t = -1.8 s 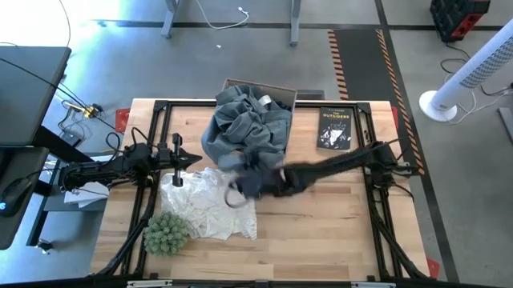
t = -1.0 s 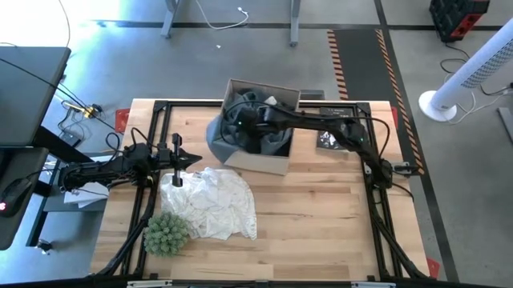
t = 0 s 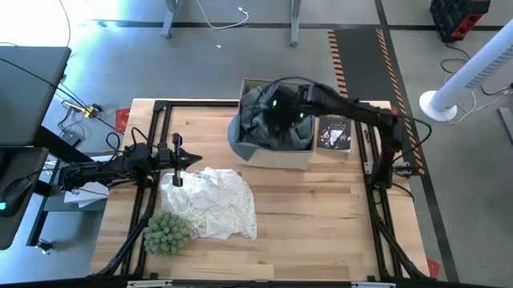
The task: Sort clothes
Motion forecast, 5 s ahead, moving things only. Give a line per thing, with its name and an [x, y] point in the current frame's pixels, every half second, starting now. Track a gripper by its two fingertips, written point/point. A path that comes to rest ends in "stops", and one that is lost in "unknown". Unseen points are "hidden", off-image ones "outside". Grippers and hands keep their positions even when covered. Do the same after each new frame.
grey fabric box: [276, 124] [276, 124] [276, 124] [276, 124] [276, 125] [278, 129] [282, 132] [287, 134] [295, 134] [295, 134] [288, 124]
blue-grey trousers: [270, 123] [270, 121] [271, 119] [274, 116] [279, 117] [281, 123] [284, 126] [289, 129] [297, 130] [296, 130] [287, 116]
dark plaid garment: hidden hidden hidden [272, 135] [272, 136] [274, 142] [278, 145] [283, 146] [292, 147] [292, 147] [285, 137]
robot's right gripper: [270, 135]/[270, 125] [255, 152]/[252, 143] [246, 143]/[246, 139] [258, 110]/[258, 109] [281, 122]/[281, 122] [276, 119]/[276, 119] [255, 112]/[256, 107] [267, 139]/[269, 135] [267, 123]/[268, 119] [287, 135]/[289, 131] [275, 120]/[277, 116]

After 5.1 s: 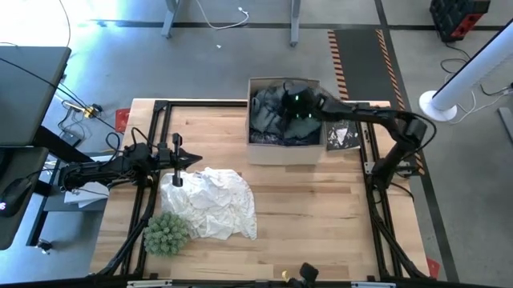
small white cloth: [208, 183] [208, 183] [208, 183] [208, 181] [214, 161] [254, 110] [260, 110] [266, 110] stops
robot's right gripper: [274, 112]/[277, 108] [253, 139]/[254, 134] [215, 189]/[215, 181] [212, 184]/[213, 176] [212, 160]/[212, 159] [264, 91]/[264, 91] [272, 115]/[272, 114] [269, 107]/[270, 104] [280, 102]/[284, 94] [237, 169]/[233, 159] [216, 221]/[211, 213]

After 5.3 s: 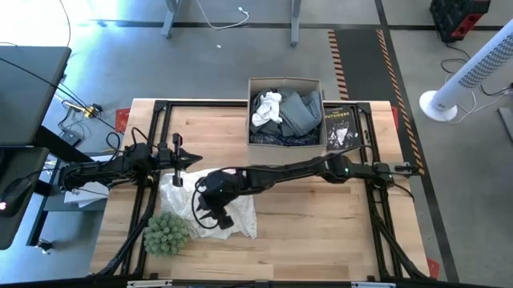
large white garment: [211, 204] [211, 204] [211, 204] [211, 204] [208, 203] [226, 200] [260, 133] [281, 94] [284, 110] [283, 116] [283, 115]
robot's right gripper: [200, 220]/[197, 213] [200, 222]/[199, 217] [204, 187]/[204, 182] [209, 194]/[208, 180] [218, 198]/[217, 189] [232, 188]/[232, 186] [255, 133]/[256, 131] [319, 21]/[321, 19] [279, 118]/[280, 117] [272, 122]/[274, 118] [281, 108]/[284, 102]

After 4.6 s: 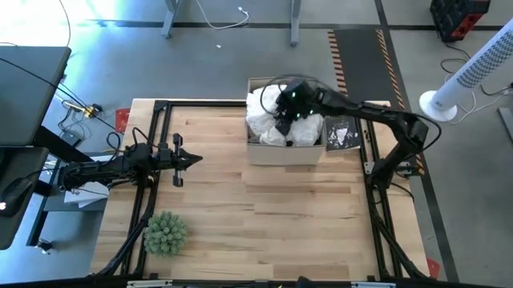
robot's right gripper: [273, 118]/[276, 114] [279, 104]/[282, 98] [255, 98]/[260, 86] [257, 131]/[260, 121] [273, 109]/[276, 97] [282, 125]/[287, 116] [287, 105]/[296, 98] [259, 110]/[265, 101] [261, 117]/[266, 107] [254, 107]/[261, 98] [260, 108]/[267, 98]

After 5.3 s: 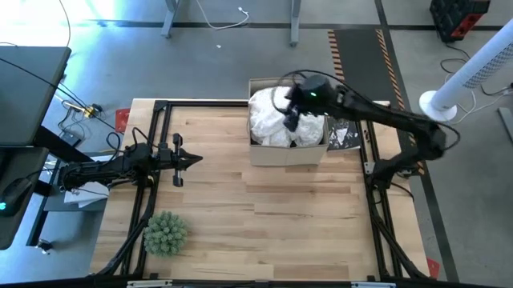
robot's right gripper: [276, 108]/[283, 97] [287, 128]/[293, 120] [313, 133]/[317, 122] [336, 168]/[333, 156] [328, 176]/[324, 163] [322, 174]/[321, 160] stops

